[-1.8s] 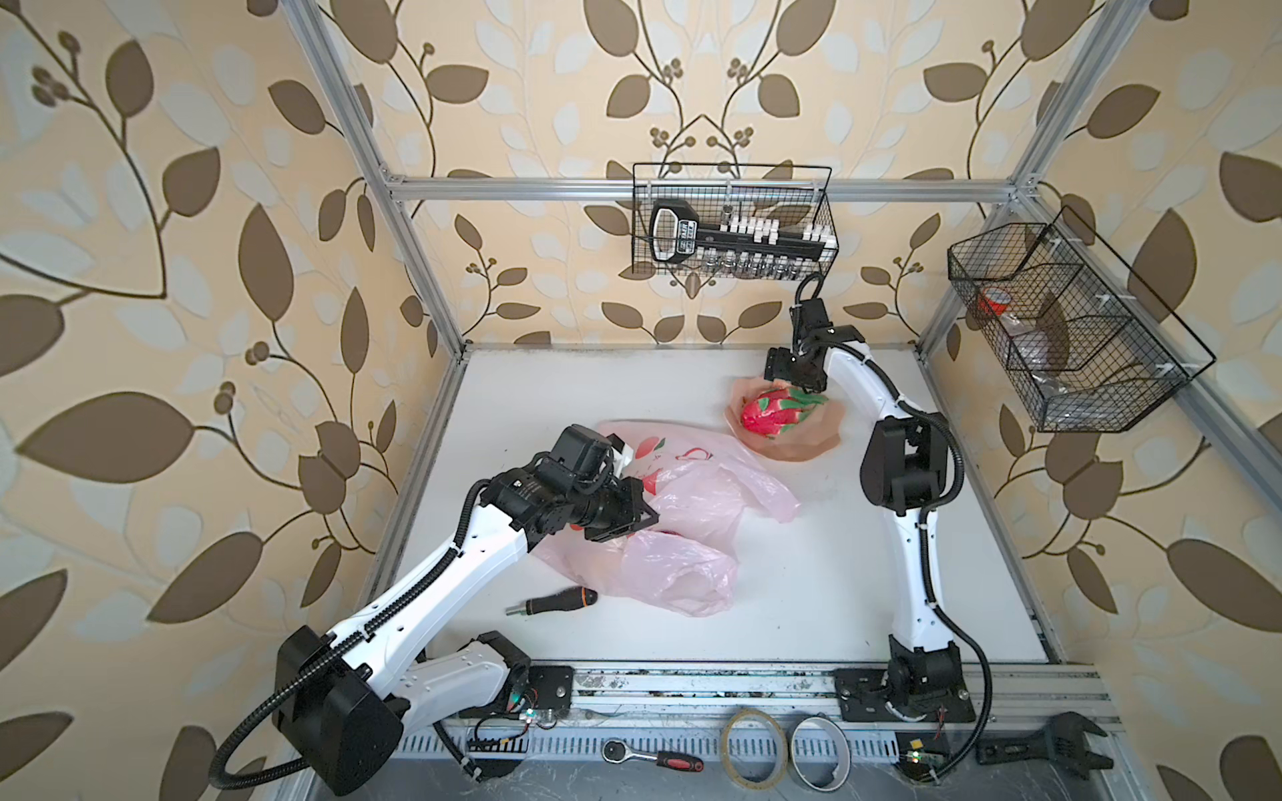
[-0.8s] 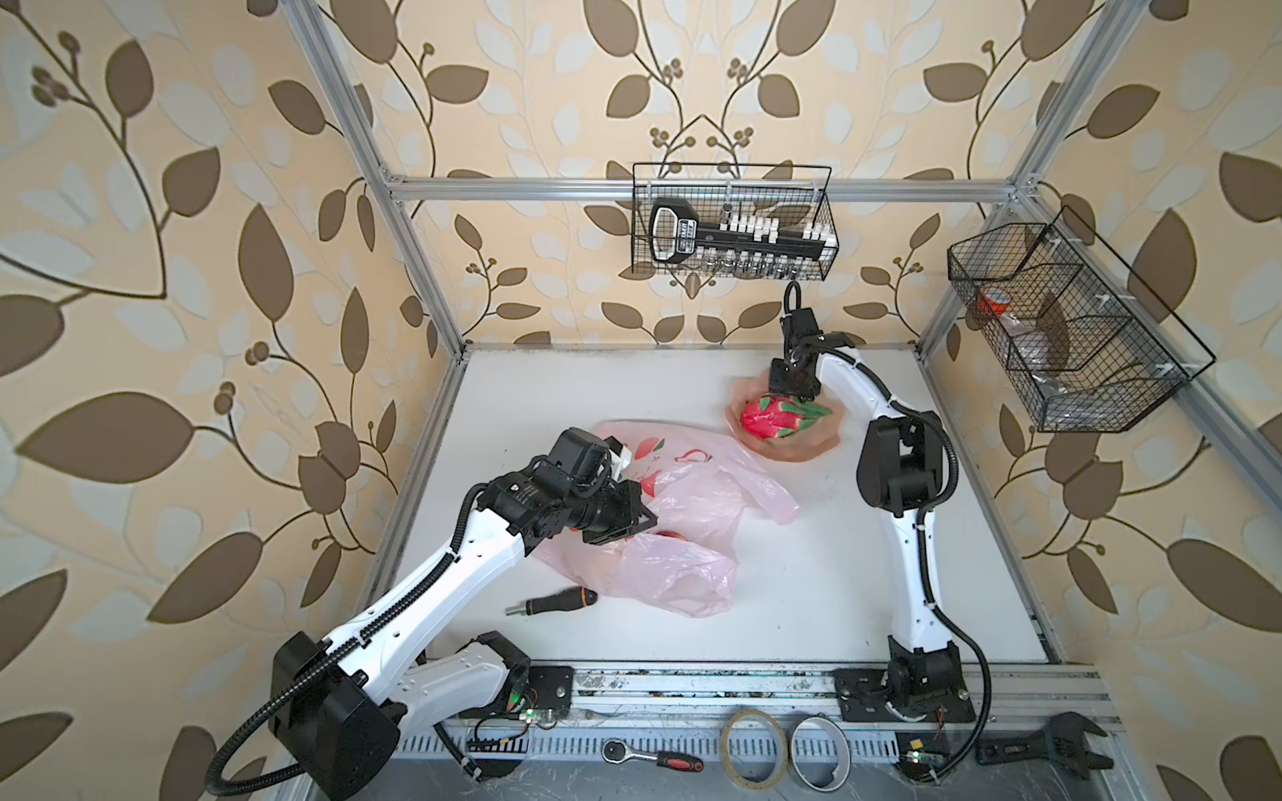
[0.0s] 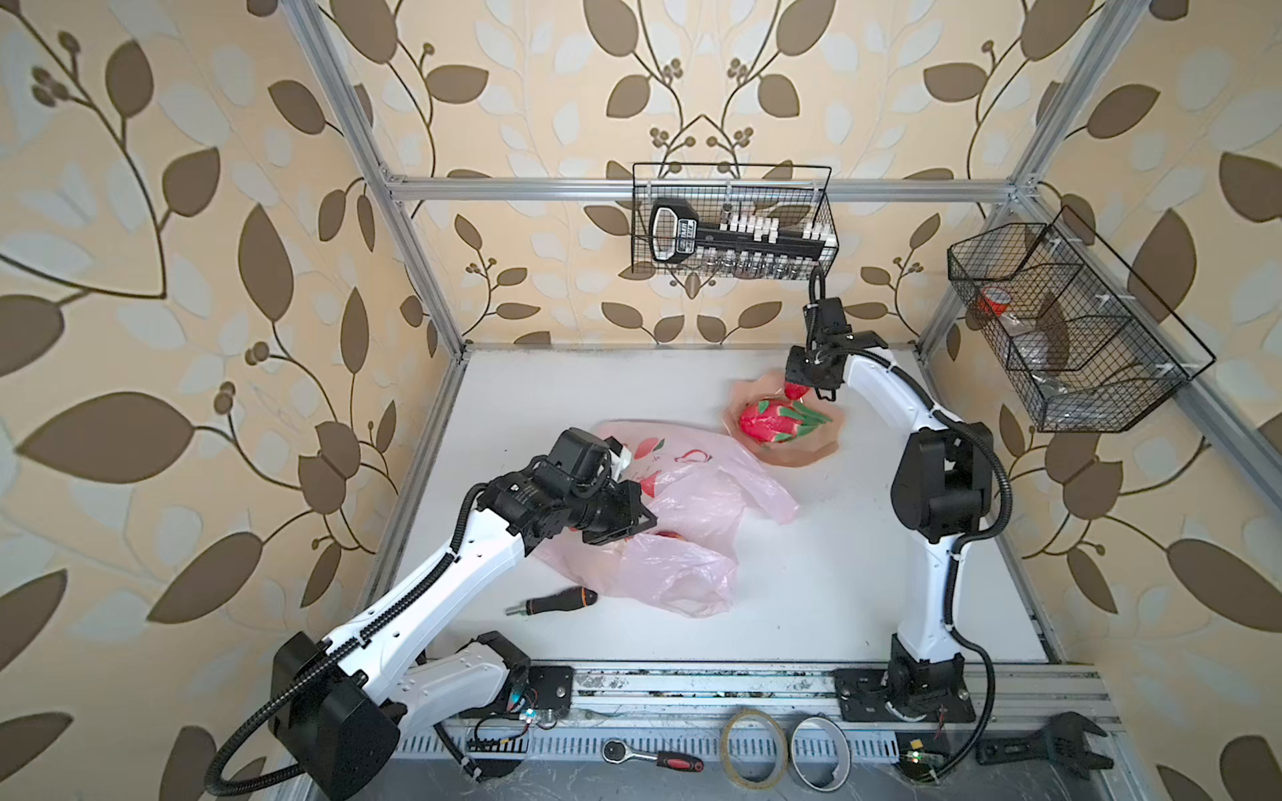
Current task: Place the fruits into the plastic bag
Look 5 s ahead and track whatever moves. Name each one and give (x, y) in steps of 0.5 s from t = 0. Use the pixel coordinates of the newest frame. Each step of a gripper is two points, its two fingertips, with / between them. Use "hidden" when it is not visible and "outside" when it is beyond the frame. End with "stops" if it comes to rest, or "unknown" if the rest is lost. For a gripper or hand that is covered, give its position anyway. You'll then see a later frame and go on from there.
red strawberry: (795, 390) (810, 385) (822, 400) (832, 433) (833, 477) (824, 528) (809, 558) (779, 563) (753, 557) (723, 524) (684, 506)
robot's right gripper: (792, 371)/(813, 376) (809, 366)/(831, 373) (823, 381)/(841, 394) (839, 420)/(849, 438) (843, 465)/(849, 483) (832, 521)/(836, 540) (825, 544)/(828, 564) (788, 550)/(791, 568) (759, 544)/(764, 562) (729, 513)/(733, 531) (685, 500)/(690, 517)

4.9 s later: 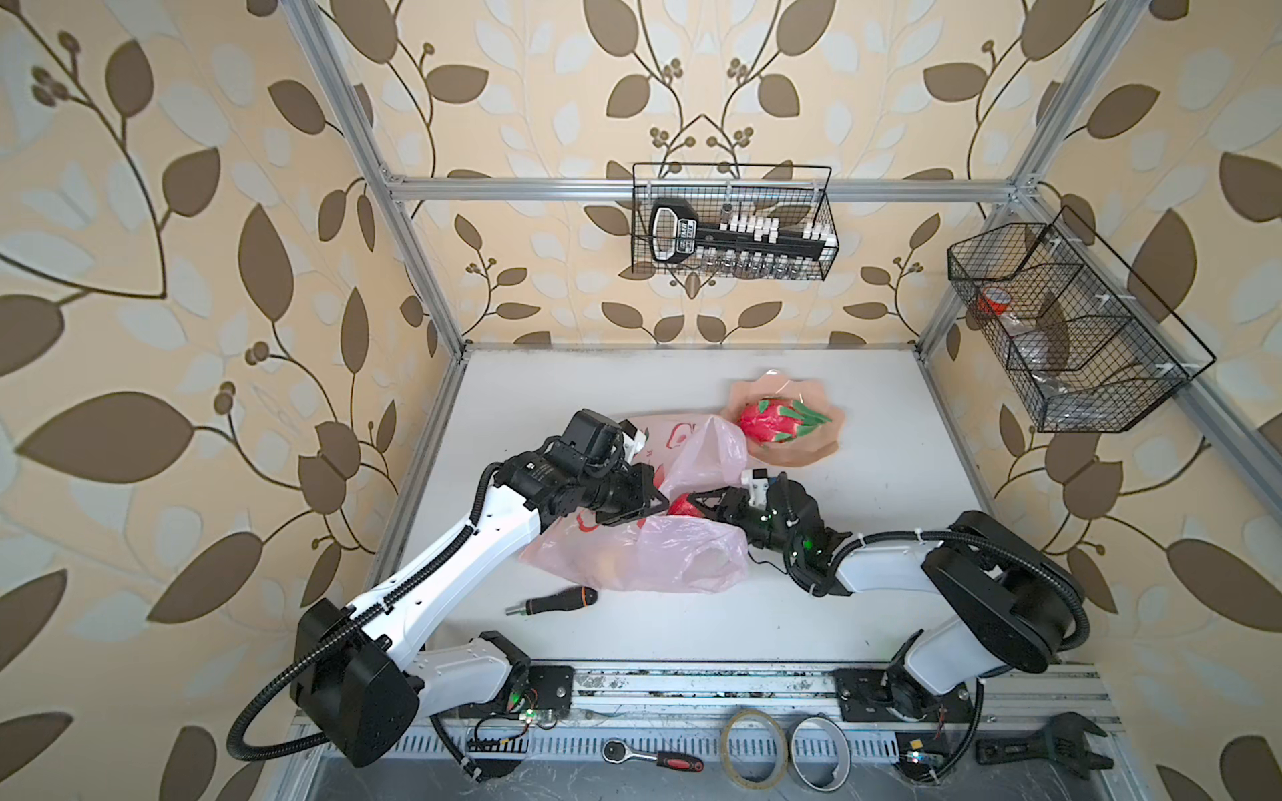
robot's right gripper: (690, 500)/(695, 517) (654, 499)/(662, 516) (651, 493)/(667, 524) (687, 483)/(706, 514) (739, 490)/(762, 522) (795, 497)/(824, 529) (803, 502)/(834, 535) (791, 457)/(819, 496) (765, 419)/(787, 462) (762, 396)/(778, 440) (762, 398)/(777, 441)

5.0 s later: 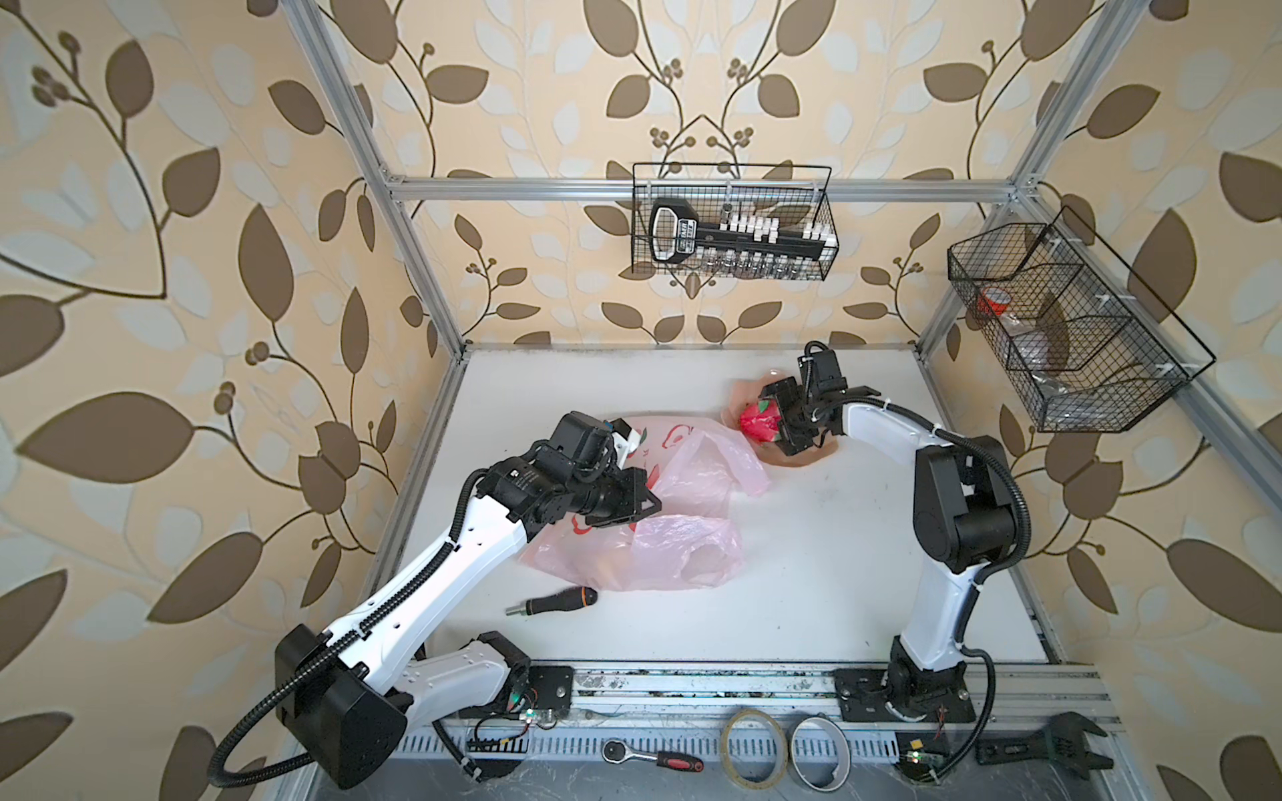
dragon fruit: (765, 419) (765, 419) (767, 421) (771, 423) (782, 421) (794, 410) (816, 421) (827, 463) (833, 513) (796, 530) (767, 523)
robot's right gripper: (762, 397)/(777, 440) (759, 400)/(779, 441) (760, 405)/(788, 441) (762, 411)/(794, 440) (770, 412)/(805, 437) (780, 388)/(817, 413) (801, 396)/(836, 426) (816, 458)/(848, 488) (818, 502)/(842, 534) (780, 521)/(800, 549) (750, 512)/(766, 540)

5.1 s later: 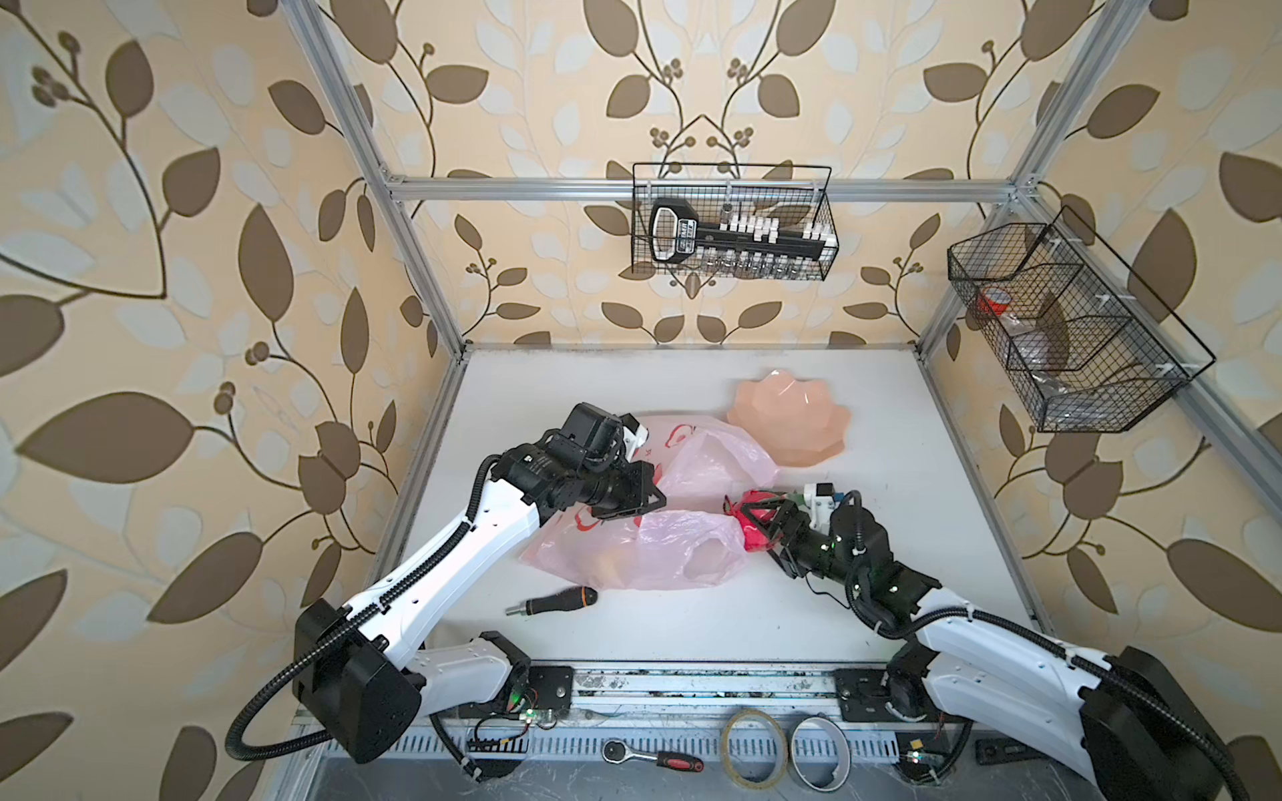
dragon fruit: (759, 521) (735, 525) (721, 515) (706, 508) (692, 502) (683, 498) stops
robot's right gripper: (744, 509)/(759, 538) (720, 516)/(735, 544) (705, 503)/(719, 532) (685, 486)/(698, 516) (656, 475)/(673, 506) (651, 480)/(677, 512) (649, 468)/(674, 500) (662, 470)/(686, 502) (694, 490)/(721, 521) (758, 481)/(793, 502) (747, 488)/(787, 476)

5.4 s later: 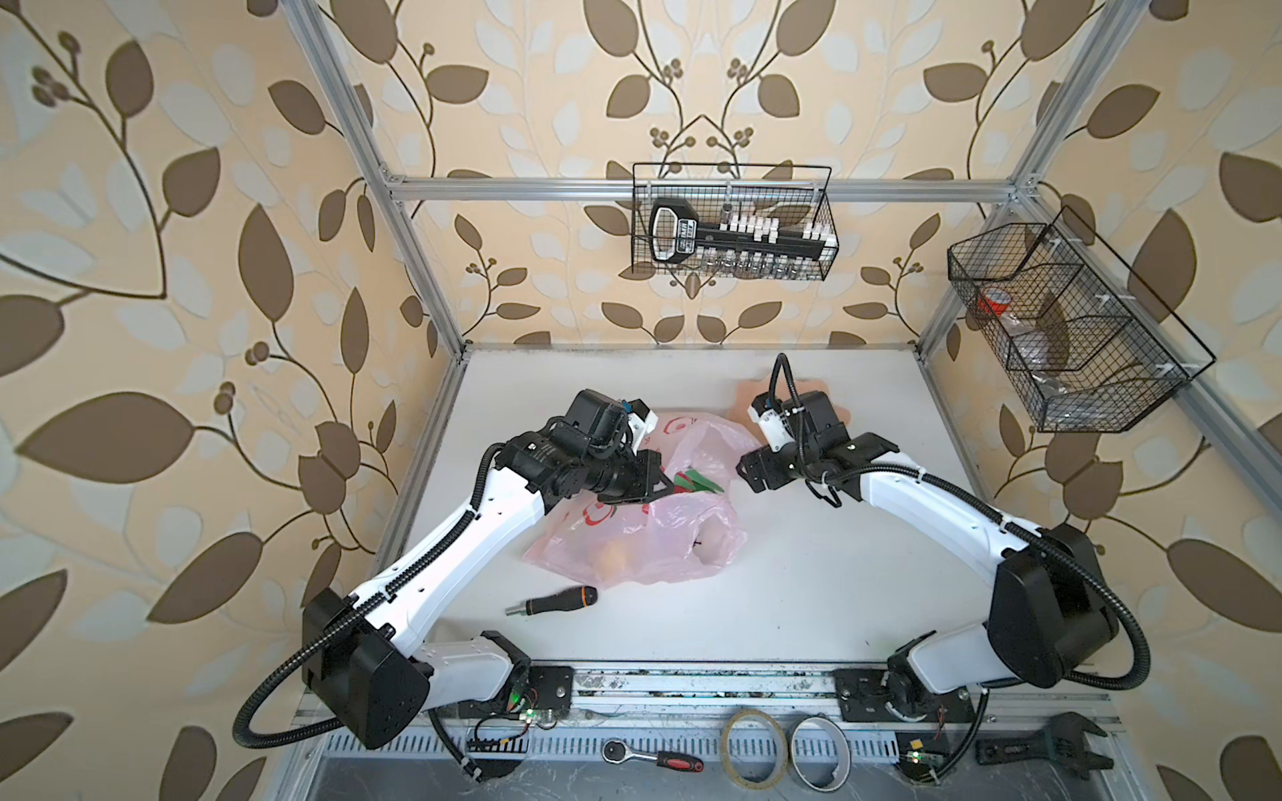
dragon fruit: (683, 493) (685, 493) (689, 497) (689, 499) hidden hidden (706, 491) (726, 494) (735, 503) (736, 513) (733, 519)
pink plastic bag: (651, 503) (651, 504) (651, 509) (653, 509) (653, 508) (653, 501) (667, 484) (703, 468) (715, 466) (717, 472) (723, 482)
robot's left gripper: (671, 489)/(673, 489) (663, 475)/(686, 474) (688, 436)/(724, 454) (718, 503)/(746, 544) (715, 527)/(737, 571) (732, 542)/(734, 545) (687, 467)/(689, 470) (631, 419)/(634, 422) (630, 432)/(631, 435) (623, 409)/(625, 412) (605, 420)/(639, 472)
robot's right gripper: (738, 469)/(775, 452) (752, 460)/(753, 459) (753, 459)/(754, 458) (752, 458)/(753, 457) (753, 455)/(755, 454) (752, 454)/(754, 453) (777, 406)/(779, 406) (816, 352)/(817, 353) (816, 391)/(817, 392) (815, 377)/(816, 378) (808, 381)/(814, 389)

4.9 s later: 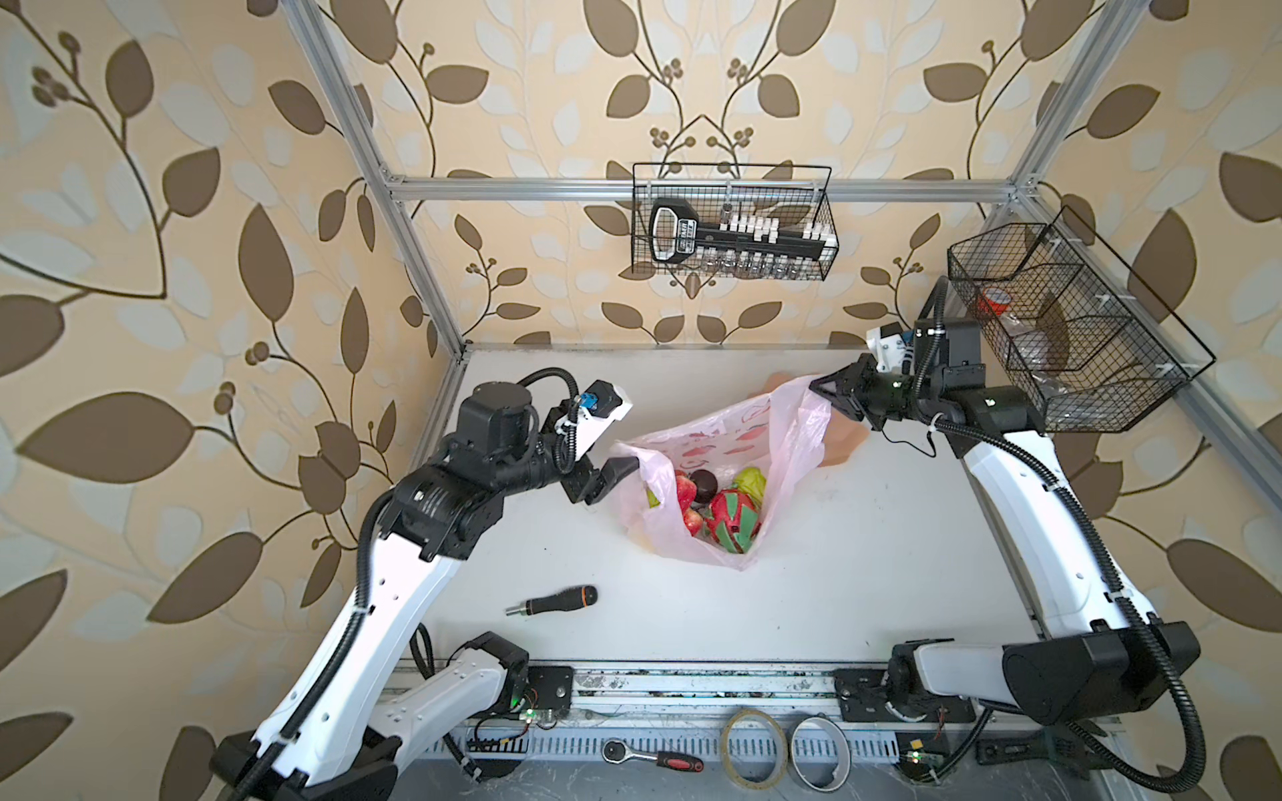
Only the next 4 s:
pink plastic bag: (721, 479) (729, 490) (735, 500) stops
robot's left gripper: (615, 418)/(642, 460) (599, 438)/(637, 489) (576, 439)/(627, 462) (563, 437)/(619, 448) (510, 452)/(567, 447) (489, 483)/(540, 473) (523, 478)/(569, 475) stops
robot's right gripper: (811, 384)/(815, 389) (802, 375)/(817, 397) (833, 360)/(863, 390) (866, 365)/(908, 391) (879, 415)/(931, 437) (880, 442)/(932, 460) (869, 457)/(920, 473) (853, 473)/(905, 484) (850, 463)/(903, 473)

